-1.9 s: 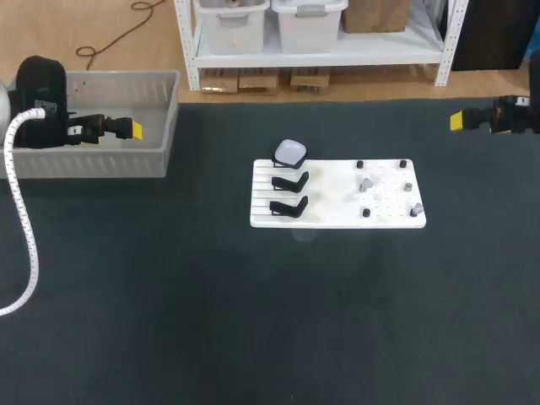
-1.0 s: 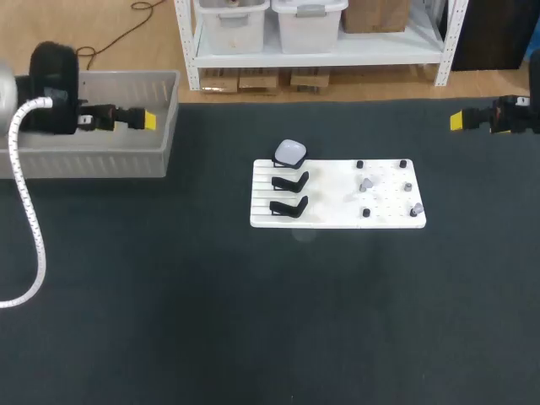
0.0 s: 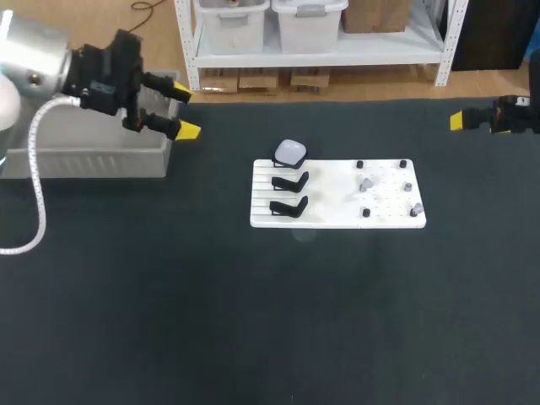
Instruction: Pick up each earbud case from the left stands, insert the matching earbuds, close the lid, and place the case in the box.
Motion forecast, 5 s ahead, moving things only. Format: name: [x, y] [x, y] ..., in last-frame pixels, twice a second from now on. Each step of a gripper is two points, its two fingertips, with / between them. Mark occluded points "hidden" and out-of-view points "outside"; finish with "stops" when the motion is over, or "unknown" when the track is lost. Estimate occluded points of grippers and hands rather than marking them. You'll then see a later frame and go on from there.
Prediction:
robot's left gripper: [190, 99]/[196, 131] [206, 102]/[199, 134] [221, 108]/[211, 139] [248, 120]/[242, 149] [259, 129]/[256, 159] [265, 139]/[264, 163] [276, 143]/[275, 164] [279, 143]/[279, 163] [281, 144]/[281, 161] [285, 146]/[284, 162] [288, 150]/[288, 160]

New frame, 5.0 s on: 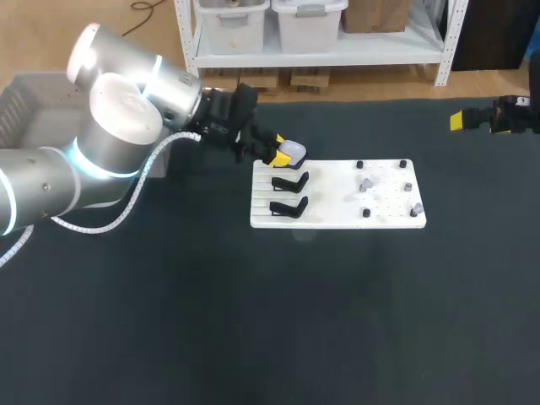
lavender earbud case: [291, 153] [287, 133] [286, 109] [286, 97] [292, 102] [301, 111] [308, 119] [309, 124] stops
robot's left gripper: [288, 150]/[288, 160] [283, 137]/[283, 146] [286, 101]/[285, 110] [287, 96]/[286, 106] [286, 96]/[285, 106] [299, 106]/[298, 116] [309, 118]/[308, 128] [310, 122]/[309, 132] stops
robot's right gripper: [454, 126]/[491, 128] [454, 126]/[491, 128] [454, 126]/[491, 128] [454, 126]/[491, 128] [454, 126]/[491, 128] [431, 120]/[467, 119] [391, 133]/[428, 127] [354, 144]/[393, 137] [324, 140]/[364, 133] [314, 136]/[352, 131] [312, 134]/[350, 128]

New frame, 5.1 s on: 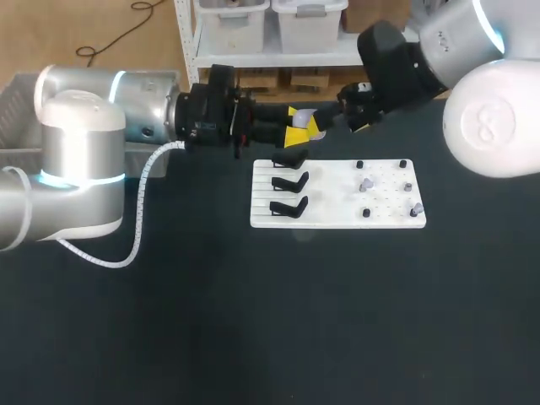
robot's right gripper: [312, 133]/[350, 128] [318, 110]/[357, 107] [367, 128]/[409, 113] [407, 190]/[457, 170] [411, 223]/[454, 196] [408, 220]/[444, 198] [414, 212]/[433, 200] [414, 212]/[431, 201] [415, 212]/[429, 204] stops

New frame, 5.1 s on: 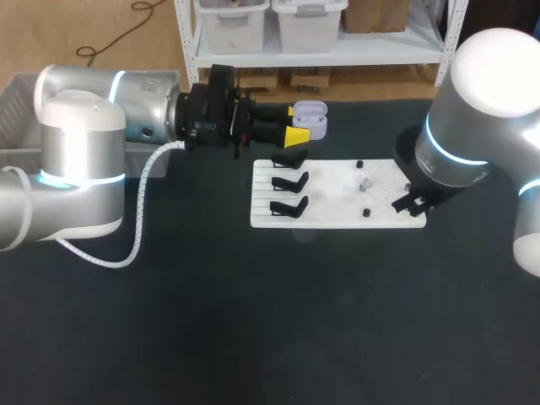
lavender earbud case: [310, 121] [310, 121] [310, 121] [310, 121] [318, 130] [327, 140] [328, 142] stops
lavender earbud: hidden hidden [401, 153] [391, 137] [385, 127] [382, 123] [374, 120] [354, 120] [340, 127] [335, 131] [331, 135]
robot's left gripper: [310, 123]/[309, 133] [310, 123]/[309, 133] [310, 123]/[309, 133] [310, 123]/[309, 133] [317, 130]/[316, 141] [327, 143]/[326, 153] [326, 143]/[325, 154] [330, 145]/[329, 156] stops
robot's right gripper: [418, 212]/[425, 207] [417, 191]/[425, 187] [397, 155]/[408, 154] [392, 151]/[403, 149] [381, 125]/[392, 126] [380, 123]/[391, 125] [368, 120]/[378, 122] [352, 120]/[361, 123] [343, 125]/[352, 128] [335, 129]/[343, 132] [331, 135]/[340, 138]

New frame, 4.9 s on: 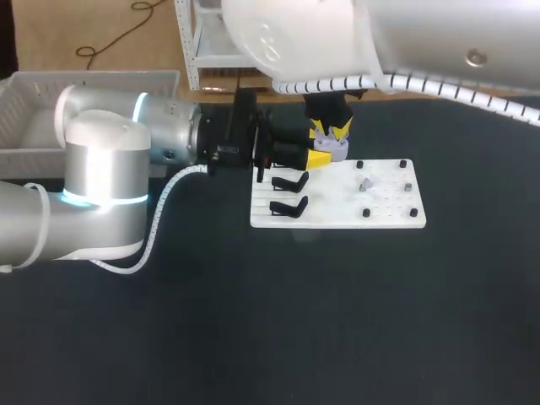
lavender earbud case: [331, 143] [331, 143] [331, 143] [331, 143] [331, 143] [320, 144] [312, 145] stops
lavender earbud: [331, 135] [330, 137] [333, 138] [336, 141] [338, 142] [328, 144] [320, 145] stops
robot's left gripper: [330, 145]/[330, 155] [330, 145]/[330, 155] [330, 145]/[330, 155] [330, 145]/[330, 156] [330, 145]/[330, 155] [320, 145]/[319, 156] [309, 148]/[308, 159] stops
robot's right gripper: [332, 134]/[341, 137] [332, 138]/[340, 141] [335, 139]/[343, 142] [336, 142]/[344, 145] [325, 127]/[348, 136] [351, 116]/[377, 126] [357, 126]/[391, 143] [351, 119]/[404, 149] [379, 111]/[432, 136] [378, 130]/[433, 141] [361, 157]/[410, 167]

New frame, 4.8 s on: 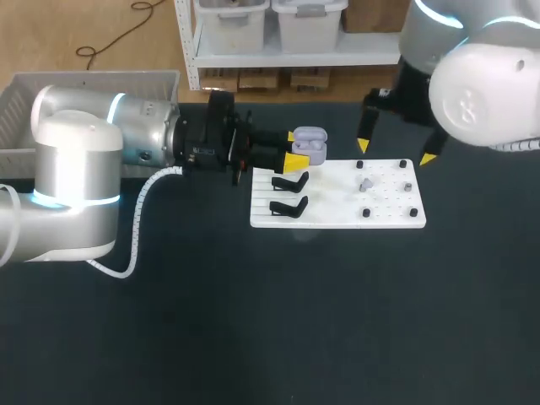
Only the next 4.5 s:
lavender earbud: [366, 184] [366, 184] [366, 184] [366, 184] [366, 184] [367, 184] [367, 184] [371, 174] [393, 138] [395, 97]
robot's right gripper: [369, 149]/[421, 161] [360, 164]/[395, 172] [356, 179]/[383, 185] [363, 182]/[382, 188] [363, 184]/[378, 189] [366, 184]/[378, 188] [365, 185]/[376, 188] [365, 179]/[374, 181] [395, 143]/[404, 147] [398, 93]/[408, 95]

